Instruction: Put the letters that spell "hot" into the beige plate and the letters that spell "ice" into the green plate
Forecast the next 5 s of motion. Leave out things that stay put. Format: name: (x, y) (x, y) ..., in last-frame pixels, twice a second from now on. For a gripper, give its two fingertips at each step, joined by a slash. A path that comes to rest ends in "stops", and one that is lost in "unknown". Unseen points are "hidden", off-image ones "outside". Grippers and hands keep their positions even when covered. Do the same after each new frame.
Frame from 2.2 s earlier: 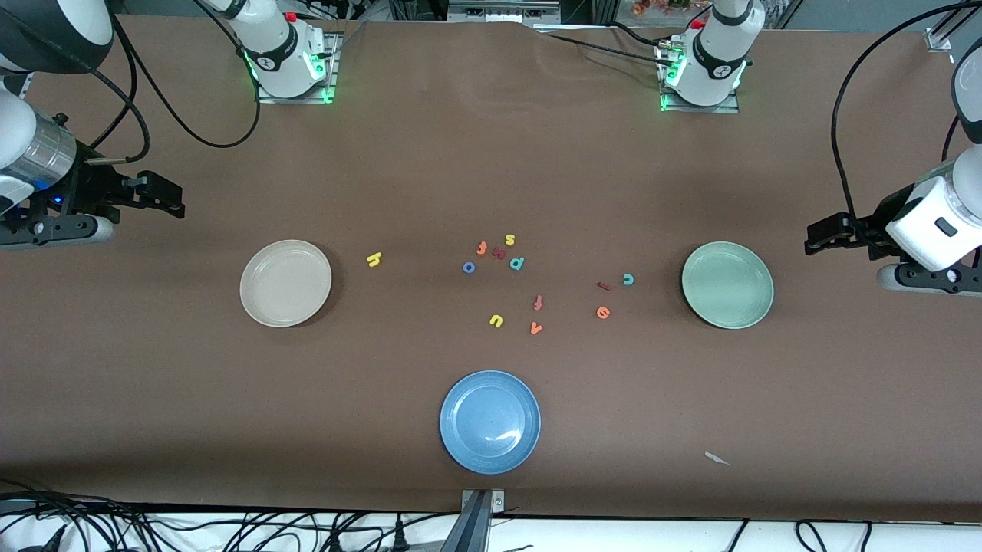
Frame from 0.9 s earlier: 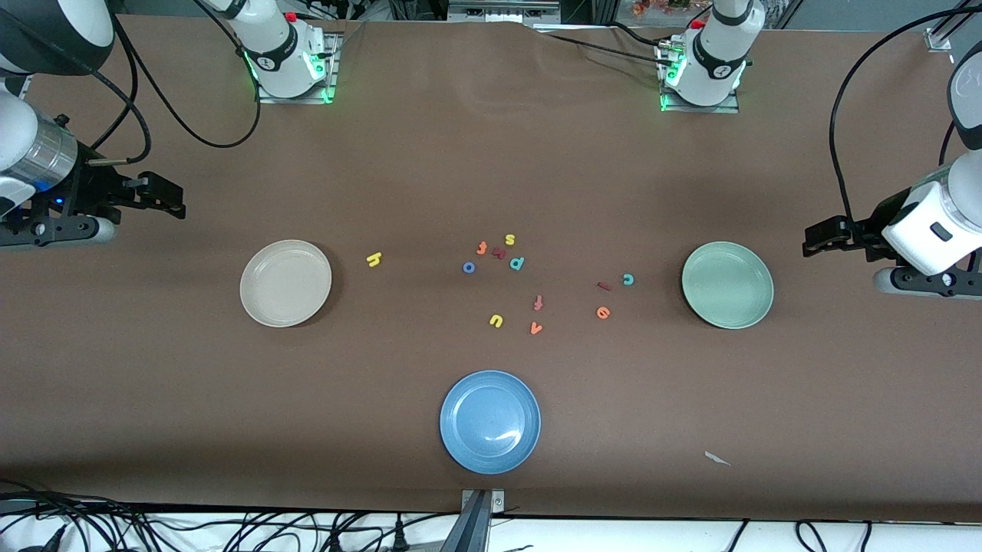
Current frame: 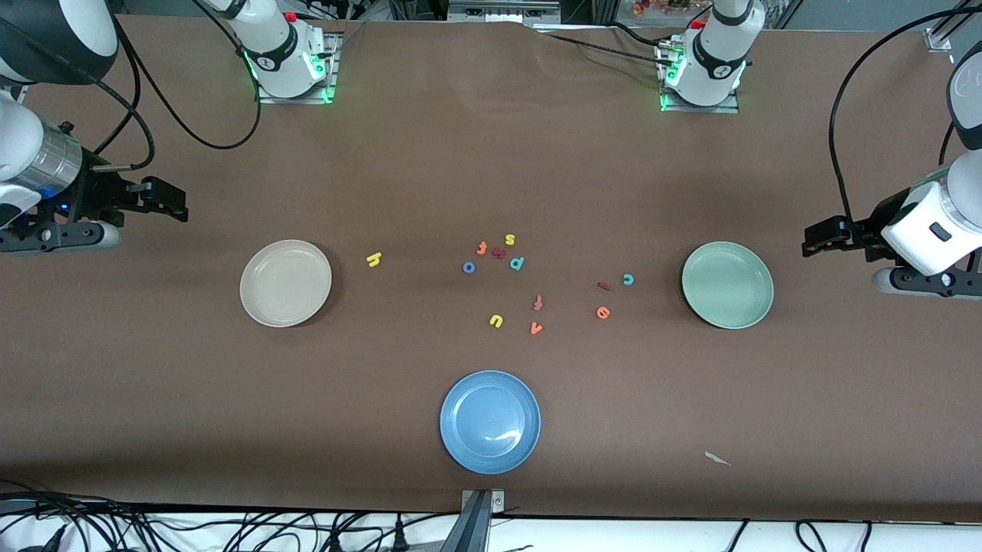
robot's right gripper: (126, 221)/(184, 217) (126, 222)/(185, 217) (127, 222)/(185, 218) (127, 222)/(185, 218) (127, 222)/(185, 218) (127, 222)/(185, 218) (127, 222)/(185, 218) (128, 223)/(186, 218) (129, 223)/(187, 219) (131, 224)/(189, 220) (152, 240)/(208, 234)

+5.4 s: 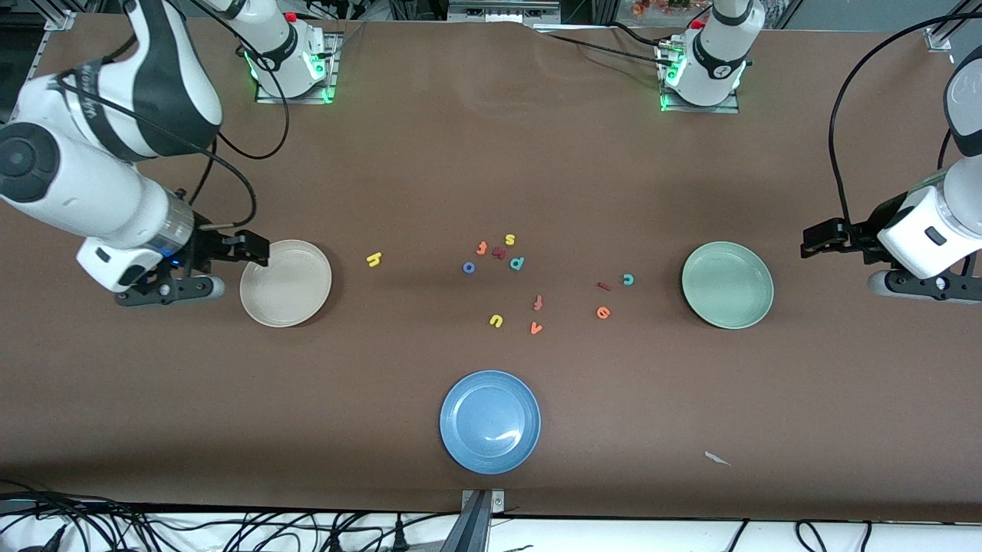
teal letter c: (628, 279) (628, 279) (628, 279) (628, 279) hidden hidden hidden hidden hidden (730, 274) (715, 277)
robot's left gripper: (804, 252)/(862, 257) (804, 251)/(862, 257) (719, 262)/(765, 265) (644, 294)/(685, 290) (627, 286)/(658, 281) (619, 281)/(641, 277) (615, 284)/(636, 280) (620, 283)/(630, 281) (631, 288)/(641, 286) (723, 274)/(734, 272) (715, 277)/(725, 276)
robot's right gripper: (212, 268)/(264, 262) (276, 275)/(324, 270) (317, 271)/(362, 267) (344, 271)/(385, 266) (351, 268)/(390, 261) (355, 267)/(393, 259) (359, 264)/(395, 256) (361, 263)/(393, 255) (364, 263)/(392, 256) (370, 263)/(385, 259) (340, 271)/(355, 267)

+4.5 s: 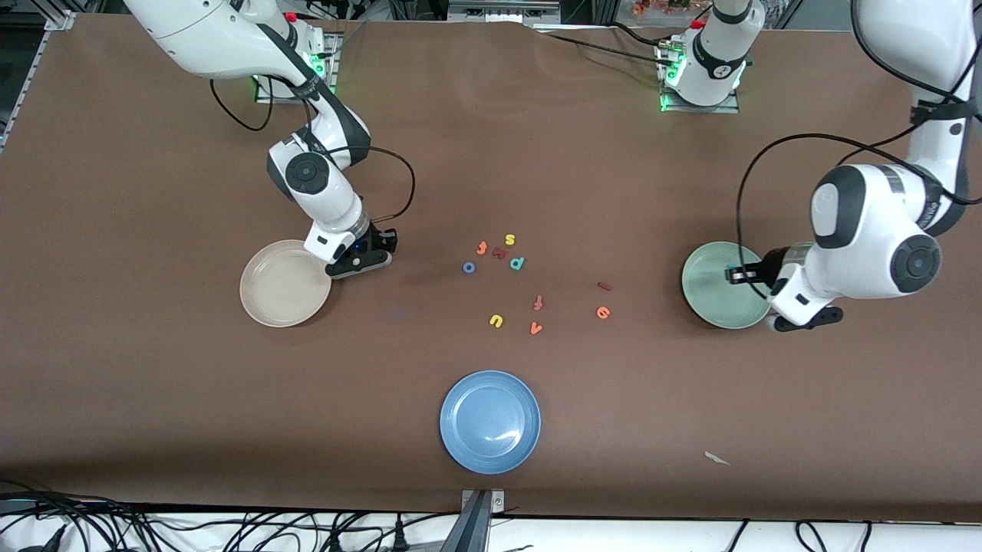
teal letter c: (730, 274) (715, 277) (705, 282) hidden hidden hidden (704, 282) (704, 282) (704, 282) hidden hidden
robot's left gripper: (724, 274)/(735, 272) (714, 277)/(725, 276) (708, 285)/(733, 281) (656, 288)/(695, 271) (610, 311)/(638, 284) (599, 310)/(620, 286) (592, 304)/(613, 281) (592, 295)/(609, 277) (593, 298)/(611, 279) (596, 308)/(614, 287) (596, 294)/(613, 277)
robot's right gripper: (370, 263)/(385, 259) (339, 271)/(354, 267) (269, 278)/(286, 272) (248, 282)/(280, 271) (289, 278)/(323, 268) (369, 268)/(403, 262) (416, 260)/(449, 260) (443, 270)/(475, 272) (447, 271)/(478, 274) (451, 269)/(479, 272) (456, 272)/(476, 274)

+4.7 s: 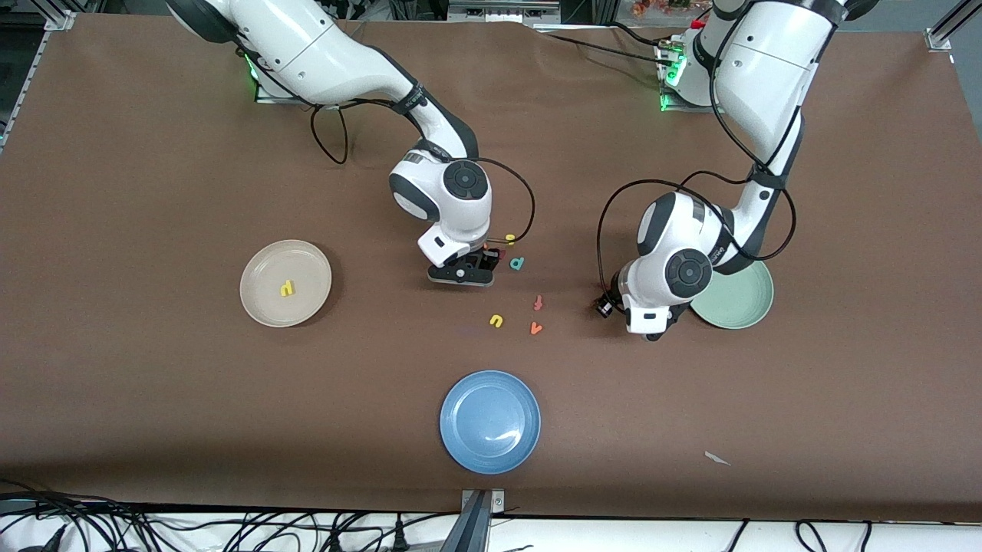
dark red letter i: (605, 285) hidden hidden hidden hidden hidden hidden hidden hidden hidden (735, 285)
robot's left gripper: (596, 302)/(615, 282) (596, 291)/(611, 275) (592, 288)/(608, 273) (594, 289)/(609, 274) (598, 287)/(607, 278) (598, 290)/(606, 281) (600, 287)/(603, 284) (620, 305)/(623, 302) (719, 288)/(722, 286) (751, 279)/(755, 278) (734, 287)/(749, 282)
robot's right gripper: (451, 271)/(477, 273) (460, 273)/(474, 274) (459, 276)/(470, 277) (409, 293)/(421, 294) (294, 283)/(307, 282) (285, 261)/(306, 258) (285, 261)/(319, 257) (364, 248)/(399, 248) (419, 241)/(452, 244) (450, 242)/(482, 246) (456, 249)/(487, 254)

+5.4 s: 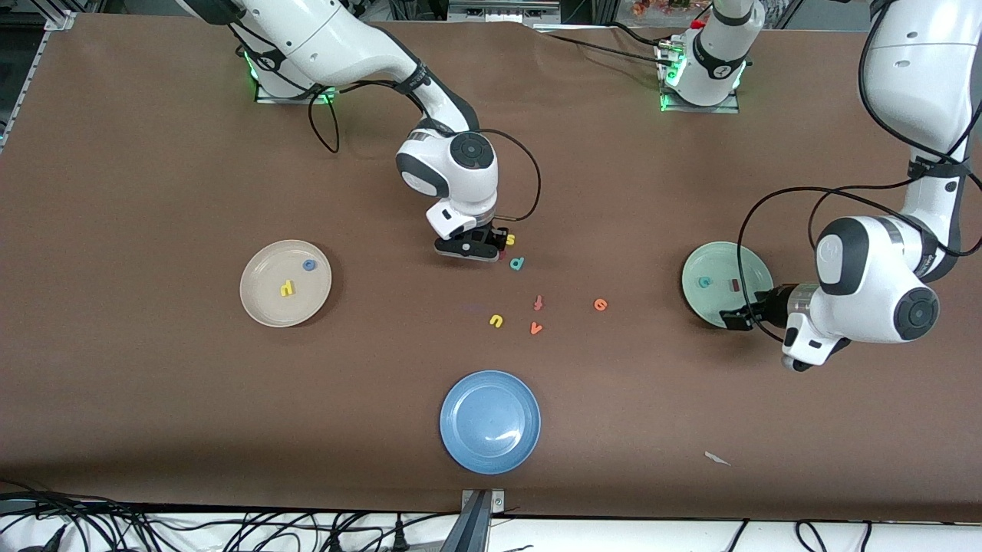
orange letter e: (600, 305) (600, 305) (600, 305) (600, 305) (600, 305) hidden hidden hidden hidden hidden (654, 302)
robot's left gripper: (722, 314)/(753, 296) (662, 328)/(693, 302) (613, 329)/(640, 300) (598, 326)/(623, 296) (591, 325)/(615, 296) (582, 315)/(605, 290) (585, 311)/(601, 294) (588, 313)/(603, 296) (590, 312)/(603, 298) (594, 310)/(602, 301) (665, 300)/(675, 292)
robot's right gripper: (459, 249)/(489, 254) (463, 250)/(487, 254) (472, 253)/(480, 254) (447, 272)/(455, 273) (362, 281)/(370, 281) (285, 268)/(295, 267) (270, 265)/(304, 260) (252, 257)/(300, 255) (181, 229)/(237, 225) (85, 206)/(149, 201) (89, 202)/(152, 196)

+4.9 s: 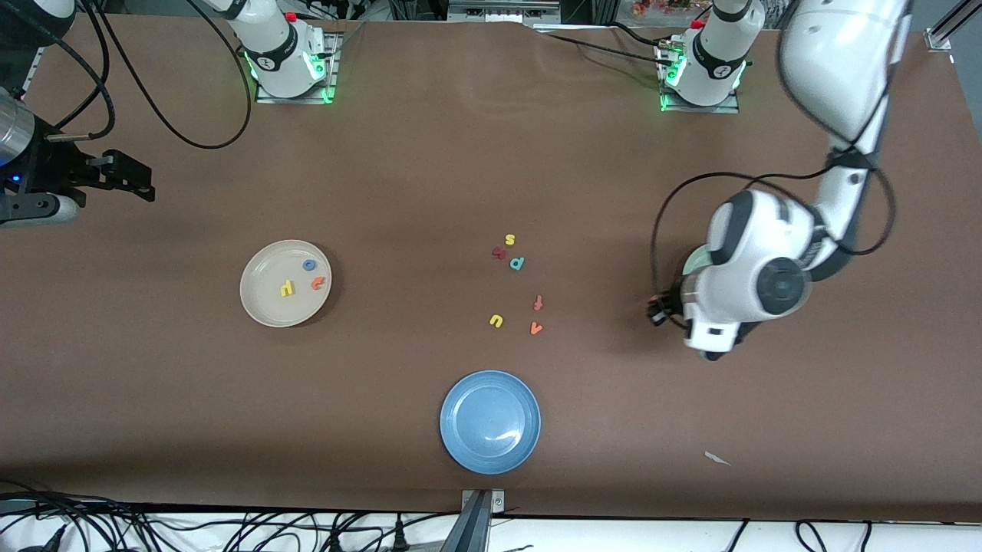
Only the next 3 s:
orange letter e: (654, 302) hidden (720, 279) stops
robot's left gripper: (652, 304)/(662, 296) (736, 277)/(749, 273) (720, 281)/(738, 275) (760, 310)/(804, 298) (804, 301)/(856, 289) (817, 278)/(875, 272) (815, 271)/(870, 269)
robot's right gripper: (88, 202)/(151, 197) (80, 201)/(143, 197) (71, 201)/(133, 198) (76, 203)/(138, 200) (73, 203)/(135, 200) (63, 204)/(126, 202) (62, 204)/(125, 202)

